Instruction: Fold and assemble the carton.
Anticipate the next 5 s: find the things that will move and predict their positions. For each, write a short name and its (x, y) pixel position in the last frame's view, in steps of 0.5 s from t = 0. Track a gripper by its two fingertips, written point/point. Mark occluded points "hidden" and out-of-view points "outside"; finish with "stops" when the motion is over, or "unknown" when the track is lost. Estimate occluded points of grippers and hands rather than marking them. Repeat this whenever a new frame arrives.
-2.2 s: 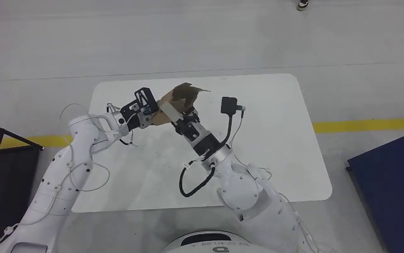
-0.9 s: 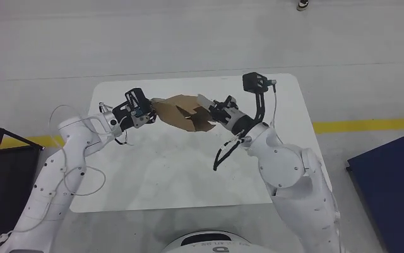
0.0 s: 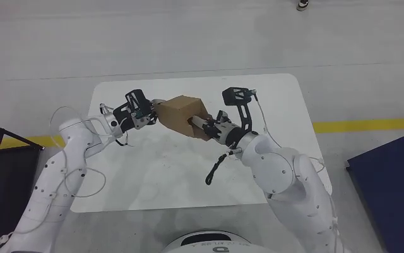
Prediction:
robot's right gripper: (190, 119)/(217, 117) (209, 100)/(232, 105) (200, 113)/(223, 116) (194, 117)/(217, 118) (197, 110)/(224, 108) (180, 124)/(206, 115) (193, 121)/(204, 116) (188, 112)/(204, 105) (184, 123)/(200, 114) (178, 121)/(197, 111) (181, 108)/(204, 99)

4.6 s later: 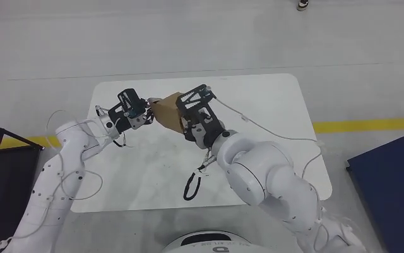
brown cardboard carton: (174, 112) (175, 112) (173, 108) (174, 109) (173, 108) (173, 108) (173, 108) (173, 108) (183, 109) (199, 107) (205, 103)
robot's left gripper: (164, 101)/(164, 101) (162, 101)/(162, 101) (160, 98)/(160, 99) (163, 99)/(163, 100) (161, 99)/(161, 100) (161, 99)/(161, 100) (161, 99)/(161, 100) (161, 99)/(161, 100) (162, 97)/(162, 97) (188, 88)/(189, 89) (193, 84)/(193, 85)
robot's right gripper: (177, 122)/(195, 111) (185, 100)/(210, 92) (195, 108)/(219, 103) (187, 114)/(208, 107) (185, 103)/(224, 93) (217, 123)/(223, 102) (235, 116)/(233, 92) (235, 116)/(233, 92) (225, 119)/(232, 94) (223, 117)/(237, 100) (219, 123)/(237, 103)

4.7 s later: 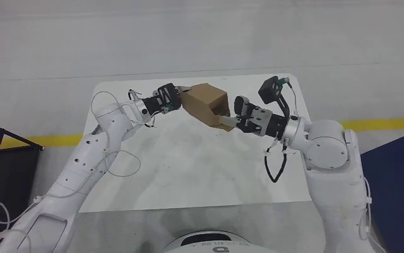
brown cardboard carton: (205, 105) (205, 102) (206, 99) (207, 96) (207, 93) (208, 90) (207, 94) (206, 97) (204, 93) (204, 90) (206, 89)
robot's left gripper: (192, 88)/(192, 88) (193, 84)/(193, 84) (194, 84)/(195, 84) (192, 82)/(192, 83) (193, 82)/(193, 82) (191, 74)/(191, 75) (195, 81)/(195, 81) (194, 84)/(194, 84) (193, 81)/(194, 81) (186, 73)/(186, 73) (194, 79)/(194, 79)
robot's right gripper: (219, 122)/(234, 102) (218, 117)/(232, 103) (214, 115)/(226, 103) (215, 110)/(227, 100) (211, 105)/(220, 98) (240, 122)/(250, 114) (228, 115)/(235, 108) (215, 106)/(224, 97) (209, 114)/(244, 86) (236, 122)/(261, 101) (228, 110)/(252, 87)

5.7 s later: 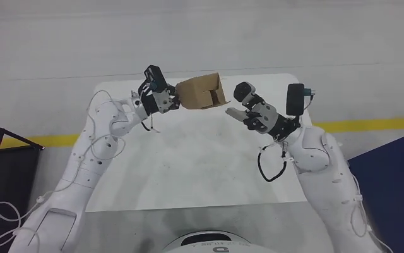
brown cardboard carton: (201, 92) (206, 100) (209, 109) (209, 110) (209, 110) (210, 111) (211, 110) (212, 108) (213, 108) (211, 114) (210, 115)
robot's left gripper: (192, 88)/(192, 89) (198, 103)/(198, 103) (202, 113)/(202, 113) (202, 113)/(202, 114) (202, 118)/(203, 118) (203, 118)/(203, 118) (205, 116)/(205, 117) (204, 116)/(205, 117) (204, 118)/(204, 119) stops
robot's right gripper: (227, 114)/(238, 86) (223, 124)/(239, 91) (213, 129)/(221, 102) (221, 127)/(228, 96) (217, 131)/(221, 97) (212, 128)/(213, 103) (216, 116)/(216, 108) (226, 110)/(227, 99) (230, 109)/(231, 96) (224, 117)/(225, 102) (217, 117)/(218, 105)

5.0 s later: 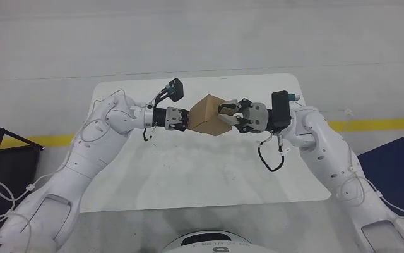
brown cardboard carton: (210, 115) (213, 115) (214, 115) (214, 117) (215, 121) (214, 124) (213, 124) (212, 123) (208, 118) (201, 121) (197, 120)
robot's left gripper: (204, 121)/(204, 121) (206, 121)/(206, 122) (207, 121)/(207, 122) (207, 122)/(207, 122) (207, 122)/(207, 122) (206, 120)/(206, 120) (204, 120)/(204, 120) (203, 120)/(203, 121) (201, 117)/(201, 117) (190, 106)/(190, 106) (201, 97)/(201, 97)
robot's right gripper: (217, 117)/(218, 105) (222, 116)/(224, 98) (227, 122)/(237, 79) (224, 112)/(231, 82) (219, 121)/(228, 86) (216, 129)/(228, 88) (223, 126)/(238, 86) (219, 130)/(238, 89) (216, 125)/(238, 85) (240, 131)/(265, 96) (265, 150)/(291, 124)

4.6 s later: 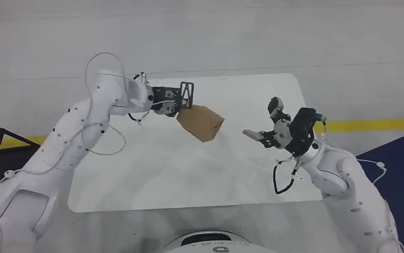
brown cardboard carton: (199, 122) (197, 119) (196, 126) (196, 129) (196, 130) (196, 130) (196, 130) (200, 127) (215, 113) (207, 111) (205, 108)
robot's left gripper: (189, 105)/(189, 106) (200, 99)/(200, 99) (205, 107)/(197, 110) (223, 101)/(195, 118) (204, 71)/(197, 109) (124, 54)/(157, 89) (121, 78)/(151, 98) (144, 87)/(169, 108) (149, 87)/(173, 108) (143, 86)/(167, 105) (144, 85)/(168, 103)
robot's right gripper: (243, 134)/(268, 100) (269, 154)/(295, 130) (270, 160)/(295, 134) (264, 160)/(287, 131) (257, 160)/(280, 127) (226, 141)/(244, 110) (199, 153)/(220, 126) (202, 131)/(232, 114) (213, 119)/(246, 107) (217, 104)/(232, 100) (217, 95)/(217, 95)

